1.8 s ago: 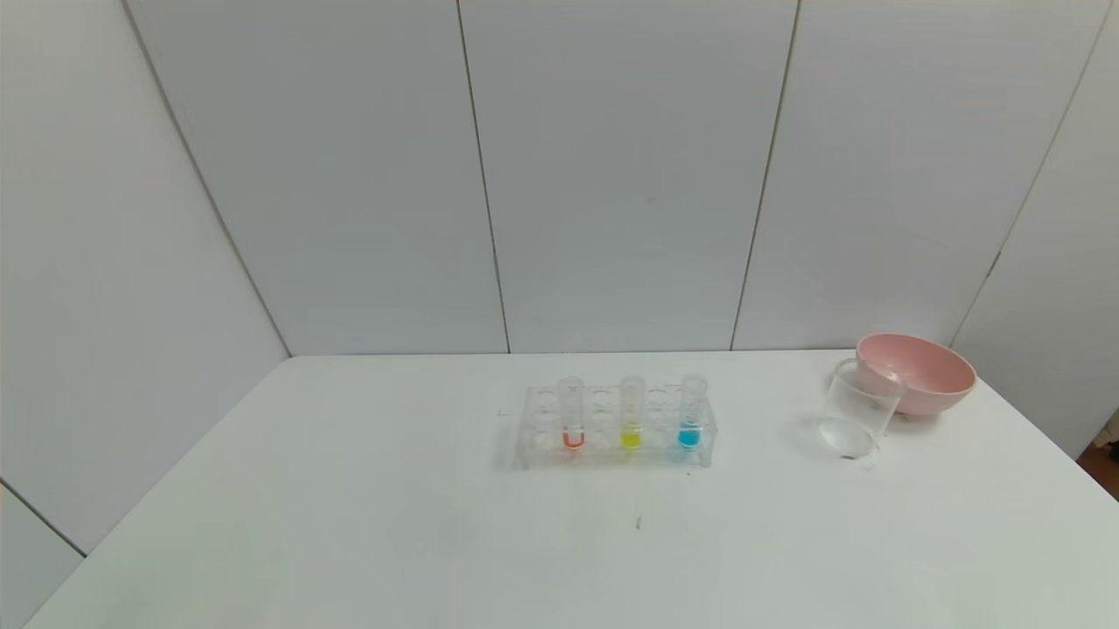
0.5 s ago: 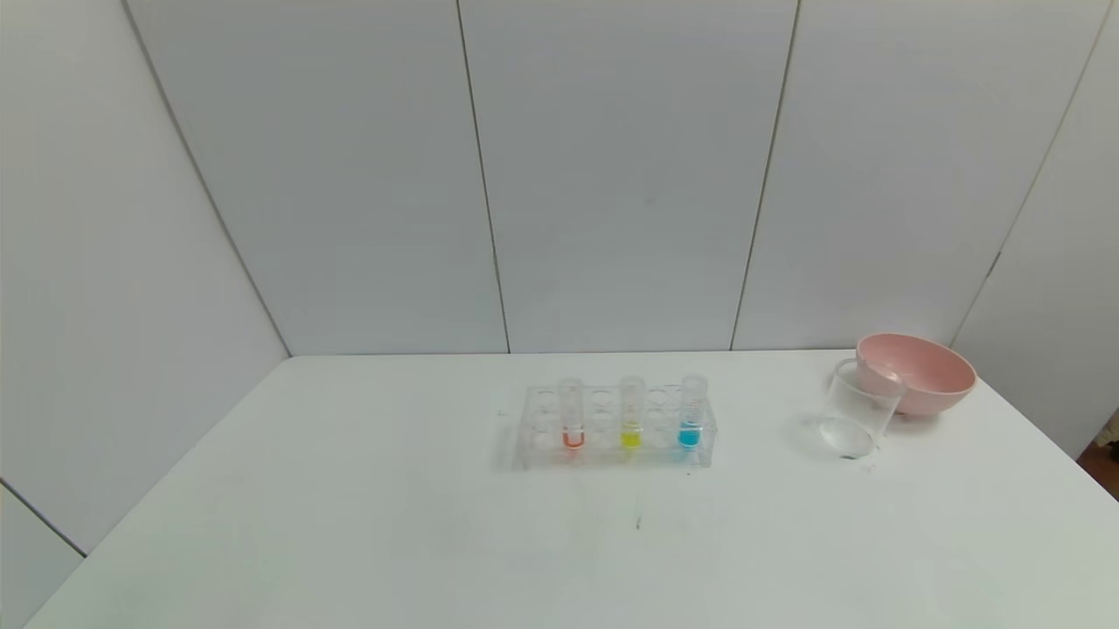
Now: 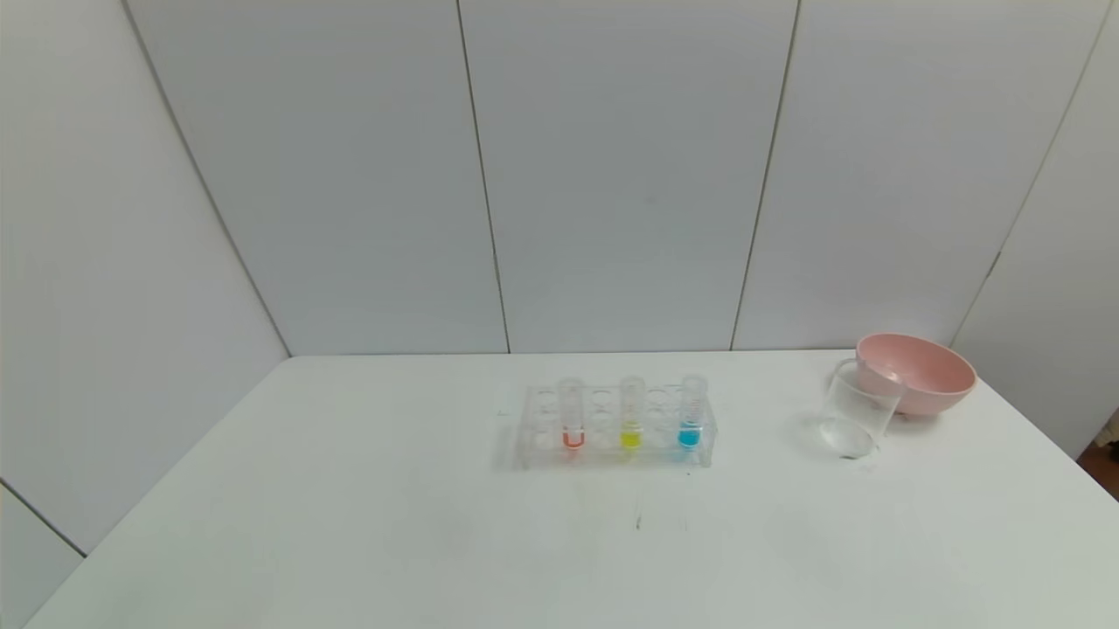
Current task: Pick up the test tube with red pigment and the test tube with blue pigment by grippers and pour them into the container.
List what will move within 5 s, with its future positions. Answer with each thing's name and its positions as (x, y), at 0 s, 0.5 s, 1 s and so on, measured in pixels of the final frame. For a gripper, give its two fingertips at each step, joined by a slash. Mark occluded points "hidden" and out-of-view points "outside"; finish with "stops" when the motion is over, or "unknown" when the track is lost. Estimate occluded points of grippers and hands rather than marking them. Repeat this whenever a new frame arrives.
robot's right gripper: outside outside (968, 351)/(1067, 344) (838, 373)/(916, 363) (779, 405)/(856, 392) (655, 428)/(746, 408) (555, 455)/(653, 434) (539, 445)/(629, 427) (535, 408)/(615, 392) (533, 395)/(610, 381) (552, 391)/(595, 384)

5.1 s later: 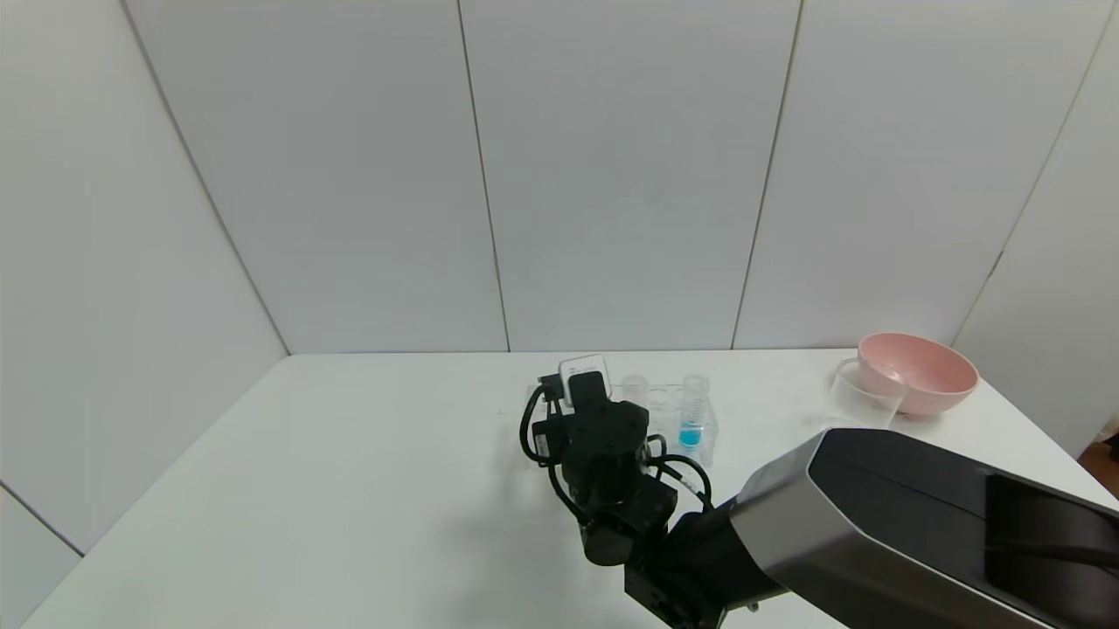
test tube with red liquid: hidden hidden hidden hidden hidden (736, 418) (866, 403) (975, 369) (988, 353) (963, 346) (954, 343)
robot's right gripper: (555, 391)/(592, 384) (563, 390)/(583, 386) (560, 360)/(581, 355) (561, 337)/(584, 333) (571, 360)/(595, 352) (698, 392)/(717, 380) (877, 377)/(891, 367) (1006, 339)/(1017, 330) (1003, 325)/(1011, 318) (953, 321)/(963, 314) (946, 328)/(954, 317)

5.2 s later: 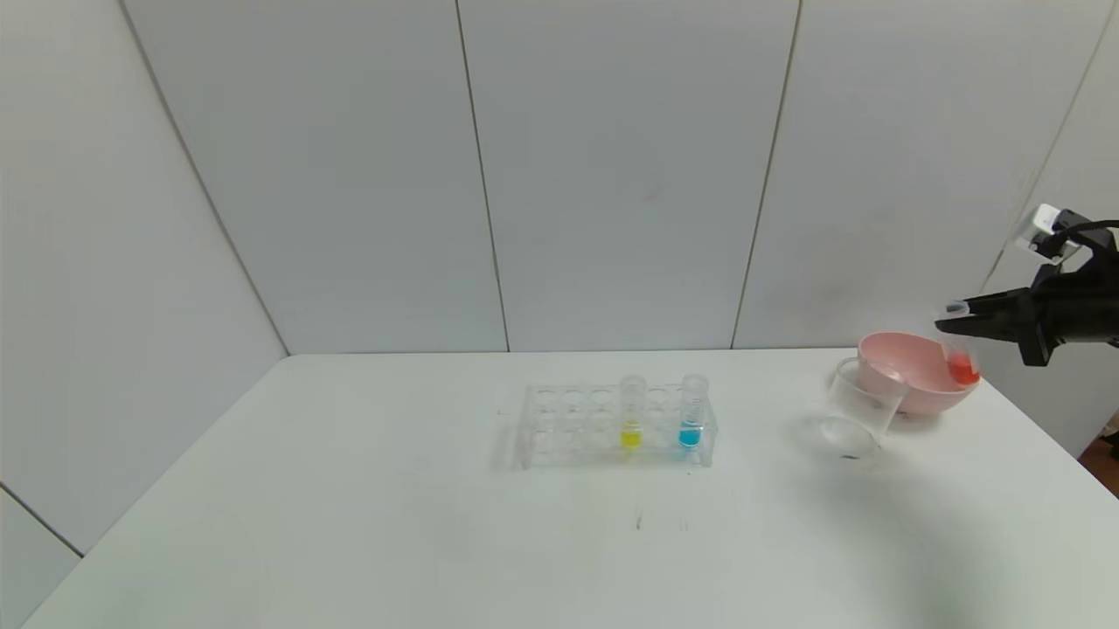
robot's right gripper: (941, 323)/(949, 311) (936, 326)/(942, 313) (917, 347)/(921, 332) (910, 356)/(912, 340) (907, 359)/(907, 341) (908, 357)/(907, 338) (908, 356)/(906, 337) (919, 356)/(915, 337) (922, 356)/(916, 337) (919, 354)/(914, 335) (904, 357)/(901, 338)

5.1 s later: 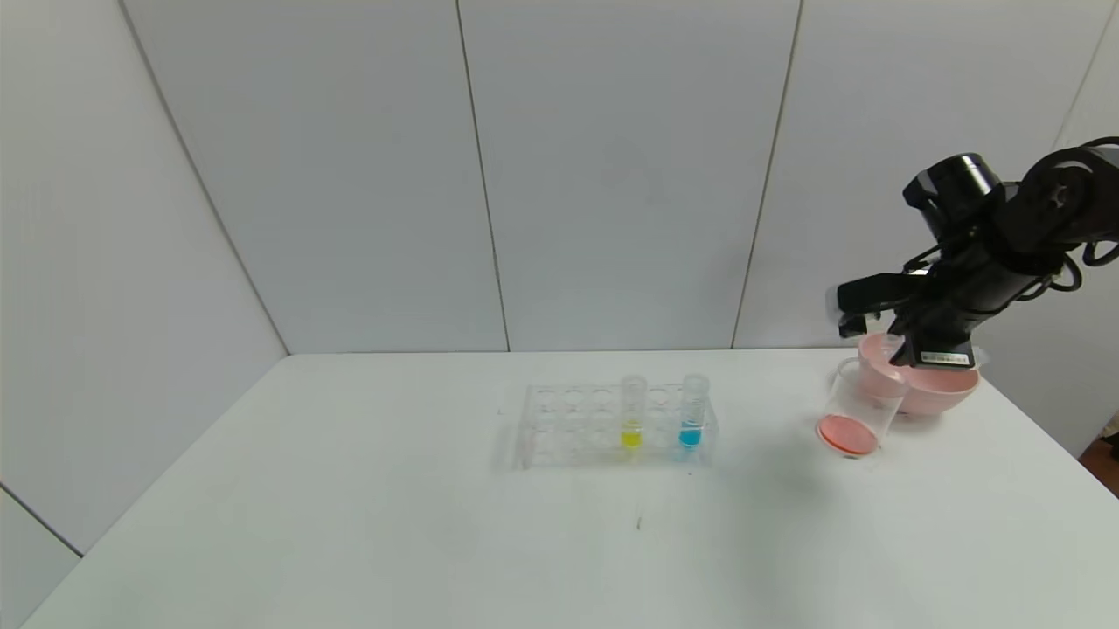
test tube with red liquid: (935, 351) (935, 346) (940, 317) (944, 289) (948, 299) (951, 310) (948, 319) (928, 340) (913, 357) (902, 370) hidden
robot's right gripper: (898, 358)/(896, 339) (904, 331)/(908, 317) (925, 285)/(934, 278) (948, 247)/(963, 245) (955, 270)/(972, 268) (961, 281)/(978, 279) (952, 291)/(969, 290) (934, 302)/(962, 301) (918, 298)/(968, 296) (869, 293)/(928, 290) (791, 321)/(854, 315)

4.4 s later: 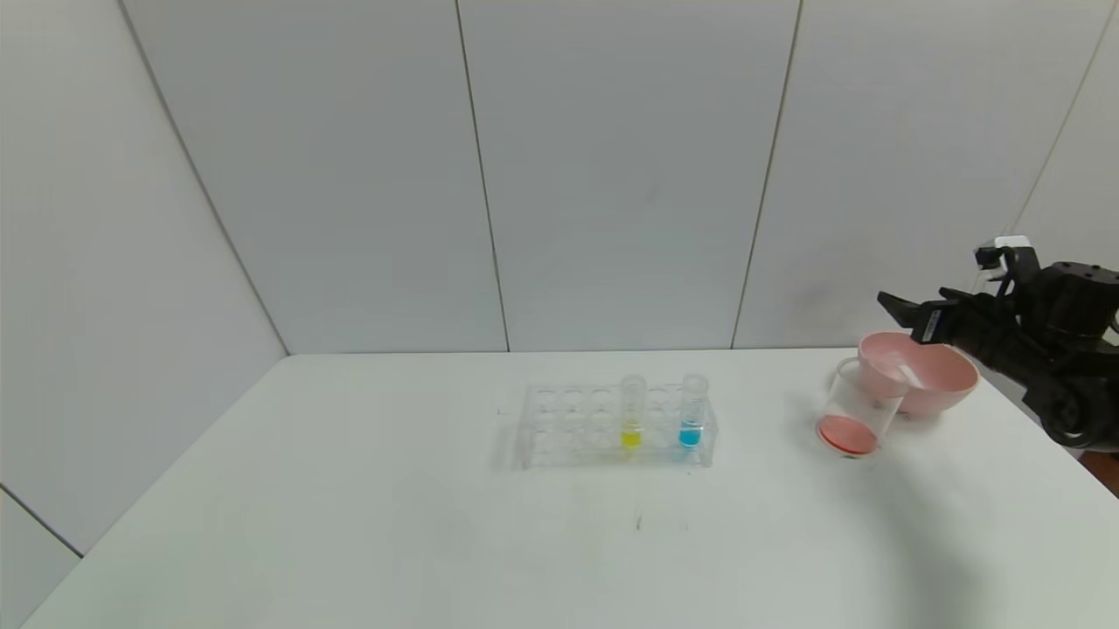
test tube with blue liquid: (692, 412) (692, 412) (692, 412) (692, 412) (692, 412) (692, 412) (692, 412) (692, 412) (692, 412) (695, 400) (703, 378)
robot's right gripper: (882, 295)/(940, 292) (806, 309)/(868, 304) (759, 357)/(832, 353) (717, 406)/(800, 402) (688, 426)/(769, 420) (669, 405)/(746, 397) (666, 388)/(740, 379) (663, 387)/(729, 378) (687, 384)/(707, 382) (689, 376)/(709, 373) (701, 341)/(722, 339)

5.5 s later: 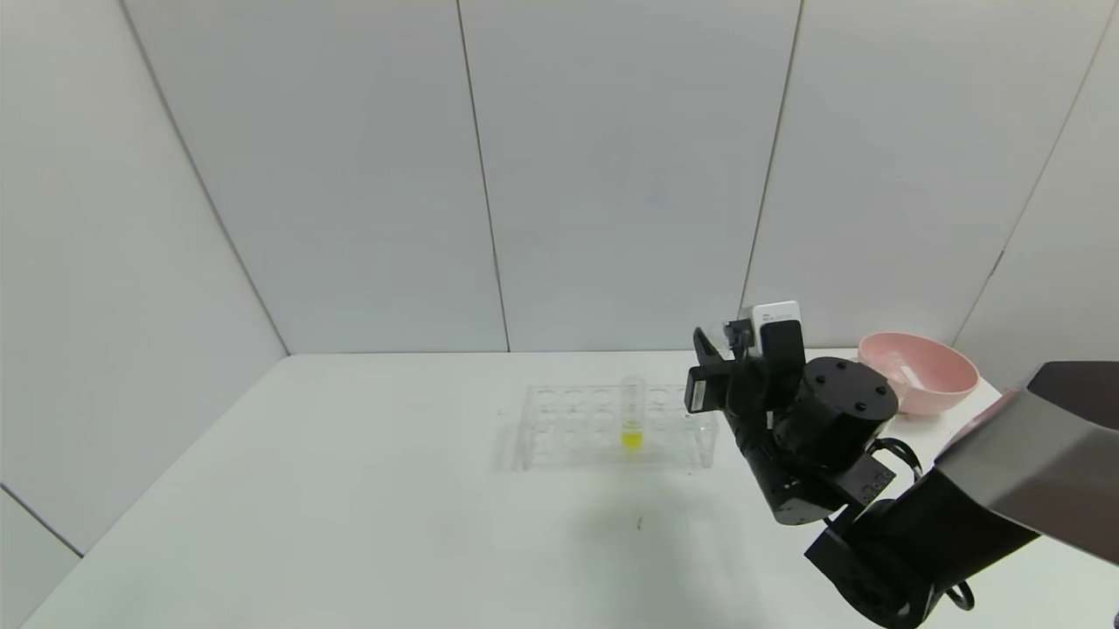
test tube with blue liquid: (713, 360) (750, 372) (860, 390) (903, 366) (946, 343) (984, 324) (956, 360) (966, 357) (981, 360) (956, 363) (955, 362)
robot's right gripper: (702, 332)/(725, 330) (734, 344)/(755, 337) (846, 364)/(862, 355) (946, 374)/(957, 365) (967, 318)/(979, 311) (963, 296)/(980, 292) (930, 336)/(942, 327) (933, 341)/(940, 327) (940, 356)/(943, 340) (910, 367)/(911, 350) (912, 367)/(912, 349)

